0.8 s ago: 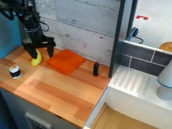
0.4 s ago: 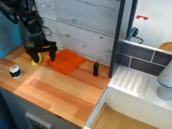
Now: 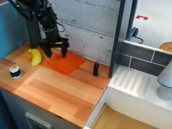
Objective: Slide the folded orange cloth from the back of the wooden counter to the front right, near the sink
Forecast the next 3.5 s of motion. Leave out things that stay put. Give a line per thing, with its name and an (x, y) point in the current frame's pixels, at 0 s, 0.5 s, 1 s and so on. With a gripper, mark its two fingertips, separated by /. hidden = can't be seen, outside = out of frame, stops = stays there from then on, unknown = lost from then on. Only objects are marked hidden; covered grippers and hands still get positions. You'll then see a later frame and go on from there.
folded orange cloth: (66, 61) (66, 62) (64, 65) (62, 68) (62, 76) (68, 89) (73, 95) (79, 101)
black robot gripper: (49, 58)/(64, 57) (58, 57)/(72, 59) (56, 63)/(70, 65) (54, 70)/(68, 72) (54, 78)/(68, 81) (59, 90)/(74, 95) (64, 95)/(79, 101) (69, 100)/(84, 108)

